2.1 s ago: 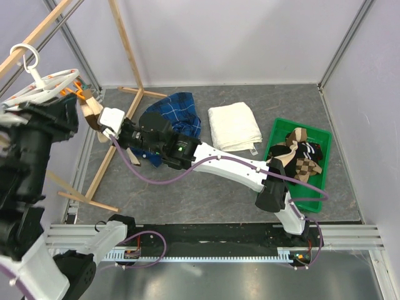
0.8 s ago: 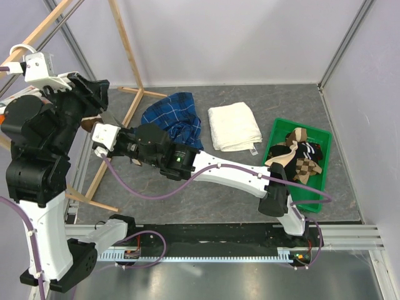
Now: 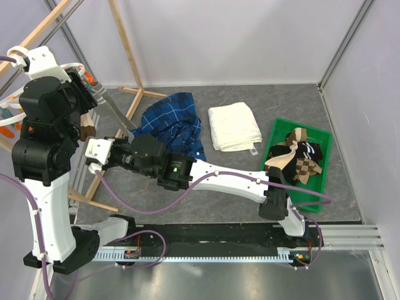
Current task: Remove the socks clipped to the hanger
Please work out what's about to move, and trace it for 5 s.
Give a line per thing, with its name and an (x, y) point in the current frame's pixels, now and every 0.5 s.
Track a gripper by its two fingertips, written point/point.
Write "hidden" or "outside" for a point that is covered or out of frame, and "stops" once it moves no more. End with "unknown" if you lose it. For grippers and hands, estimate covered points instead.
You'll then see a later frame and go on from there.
white clip hanger: (40, 94) (38, 95) (38, 94) (40, 93) (41, 92) (44, 92) (47, 92) (50, 93) stops
beige and brown sock: (93, 133) (90, 133) (90, 133) (93, 135) (97, 140) (153, 141) (242, 141) (280, 147) (283, 157) stops
grey striped sock: (110, 114) (107, 114) (105, 114) (107, 115) (107, 113) (109, 112) (110, 114) (113, 112) (114, 117) (119, 118) (118, 117)
grey striped sock: (114, 107) (111, 107) (109, 107) (109, 108) (111, 106) (114, 105) (118, 106) (121, 105) (124, 110) stops
robot's left gripper: (68, 93)/(85, 87) (63, 92)/(80, 86) (56, 94)/(73, 87) (60, 95)/(75, 90) (70, 89)/(73, 87) (70, 92)/(73, 91) (75, 95)/(80, 93) (82, 93)/(87, 92) (82, 95)/(87, 93) (85, 97)/(90, 96) (85, 97)/(90, 95)
robot's right gripper: (90, 140)/(90, 140) (89, 140)/(89, 140) (88, 140)/(88, 140) (89, 139)/(89, 139) (90, 143)/(90, 143) (129, 141)/(129, 141) (249, 100)/(249, 100) (288, 134)/(288, 134) (293, 150)/(293, 150) (301, 153)/(306, 153) (289, 129)/(300, 131)

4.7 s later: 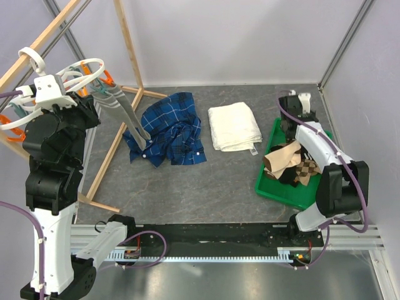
white clip hanger: (52, 94) (52, 94) (53, 94) (56, 94) (57, 94) (48, 92) (43, 89) stops
beige and brown sock: (284, 155) (283, 163) (283, 163) (286, 158) stops
grey striped sock: (122, 118) (114, 116) (121, 117) (121, 121) (119, 119) (113, 121) (106, 114) (105, 121) (103, 118) (101, 116) (98, 114)
grey striped sock: (128, 111) (124, 109) (129, 112) (131, 113) (129, 110) (120, 105) (110, 103) (112, 105) (110, 105) (107, 105) (105, 105)
robot's left gripper: (85, 97)/(90, 95) (84, 97)/(90, 95) (82, 99)/(90, 97) (86, 99)/(94, 98) (87, 100)/(94, 98) (78, 103)/(94, 100) (71, 105)/(88, 102) (80, 90)/(96, 85) (79, 84)/(95, 79) (79, 85)/(95, 81) (62, 118)/(82, 115)
robot's right gripper: (299, 135)/(311, 136) (285, 152)/(291, 153) (263, 116)/(274, 117) (154, 126)/(164, 115) (116, 121)/(123, 112) (112, 109)/(112, 109) (110, 111)/(110, 111) (101, 122)/(101, 122) (103, 119)/(103, 119) (100, 119)/(100, 119) (99, 107)/(99, 107)

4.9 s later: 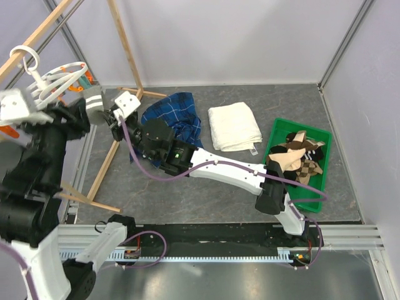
white clip hanger: (42, 89) (44, 92) (45, 94) (45, 94) (42, 95) (39, 96) (39, 97) (39, 97) (40, 95) (41, 94) (42, 92)
grey striped sock: (100, 114) (93, 116) (88, 118) (87, 121) (84, 120) (79, 122) (86, 130) (89, 132) (96, 124) (103, 116) (108, 112)
grey striped sock: (105, 105) (106, 104) (107, 103) (106, 104) (102, 109) (99, 115) (100, 119) (100, 119) (104, 114) (108, 110) (111, 106)
robot's left gripper: (63, 101)/(83, 97) (85, 138)/(102, 136) (87, 144)/(103, 140) (88, 139)/(89, 139) (90, 137)/(90, 137) (81, 142)/(81, 142) (87, 143)/(87, 143) (92, 143)/(92, 143) (94, 141)/(102, 139) (81, 107)/(92, 108) (59, 98)/(71, 94)
robot's right gripper: (100, 111)/(100, 111) (91, 113)/(91, 113) (84, 121)/(84, 121) (82, 126)/(82, 126) (84, 114)/(98, 103) (94, 80)/(108, 69) (79, 109)/(91, 99) (79, 116)/(90, 108) (88, 112)/(88, 112) (97, 94)/(97, 94) (98, 93)/(98, 93)

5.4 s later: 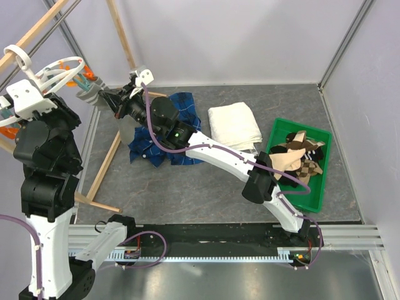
white clip hanger: (42, 91) (42, 89) (42, 84) (52, 73) (59, 68) (59, 70) (58, 72) stops
grey striped sock: (111, 111) (112, 111) (113, 110) (112, 111) (110, 114) (110, 116) (108, 118) (102, 118) (96, 117) (96, 117) (100, 118)
grey striped sock: (112, 103) (112, 103) (112, 101) (117, 96) (120, 95) (120, 96) (119, 96) (118, 96) stops
robot's left gripper: (47, 104)/(60, 98) (50, 97)/(63, 90) (49, 96)/(62, 89) (51, 96)/(62, 89) (60, 89)/(72, 83) (62, 89)/(76, 82) (67, 109)/(83, 102) (90, 126)/(104, 121) (95, 133)/(106, 128) (101, 129)/(101, 129) (103, 131)/(103, 131)
robot's right gripper: (100, 92)/(100, 92) (102, 90)/(102, 90) (104, 86)/(104, 86) (100, 92)/(100, 92) (93, 100)/(93, 100) (92, 99)/(92, 99) (92, 96)/(92, 96) (91, 96)/(91, 96) (86, 108)/(86, 108) (87, 108)/(89, 107) (85, 99)/(99, 90)

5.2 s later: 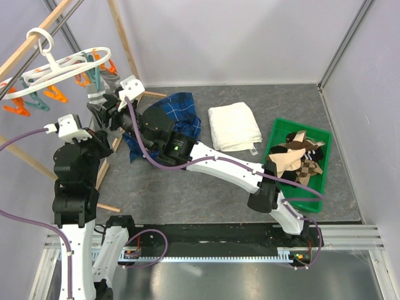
grey striped sock: (101, 118) (103, 118) (105, 118) (106, 118) (109, 121) (111, 122) (111, 122) (111, 122) (111, 121) (114, 124) (117, 127)
robot's left gripper: (104, 131)/(104, 131) (109, 131)/(109, 131) (113, 131)/(113, 131) (106, 126)/(112, 125) (84, 117)/(94, 113) (84, 83)/(96, 79) (88, 73)/(103, 67) (86, 73)/(102, 66) (88, 73)/(103, 65) (93, 67)/(95, 66) (94, 67)/(96, 65)
robot's right gripper: (88, 104)/(103, 95) (94, 118)/(110, 106) (100, 118)/(106, 113) (105, 112)/(105, 112) (108, 111)/(108, 111) (105, 112)/(105, 112) (105, 114)/(105, 114) (106, 114)/(106, 114) (106, 114)/(106, 114) (105, 115)/(105, 115) (127, 120)/(127, 120)

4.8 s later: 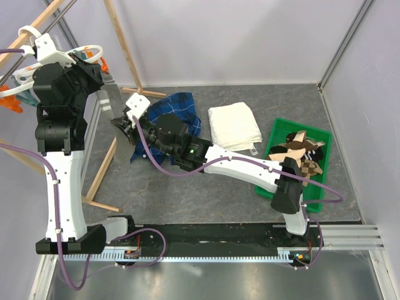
white clip hanger: (51, 70) (54, 72) (56, 73) (56, 73) (57, 73) (59, 73) (60, 73) (62, 73) (63, 70) stops
grey striped sock: (117, 127) hidden hidden (285, 145) stops
grey striped sock: (118, 99) (123, 102) (126, 105) (128, 106) (128, 106) (131, 109) (132, 111) (131, 113) (124, 118) (116, 121) (110, 122)
robot's left gripper: (94, 67)/(95, 66) (98, 69)/(100, 68) (101, 73)/(103, 72) (102, 73)/(104, 72) (103, 73)/(105, 72) (103, 75)/(105, 75) (104, 78)/(106, 77) (105, 79)/(108, 79) (100, 87)/(114, 84) (80, 88)/(97, 85) (92, 77)/(105, 74)
robot's right gripper: (113, 120)/(113, 120) (182, 106)/(182, 106) (284, 91)/(284, 91) (295, 150)/(295, 150) (292, 136)/(301, 139) (218, 111)/(231, 108) (132, 115)/(143, 101) (125, 105)/(125, 105) (125, 108)/(125, 108) (118, 119)/(118, 119) (107, 121)/(107, 121)

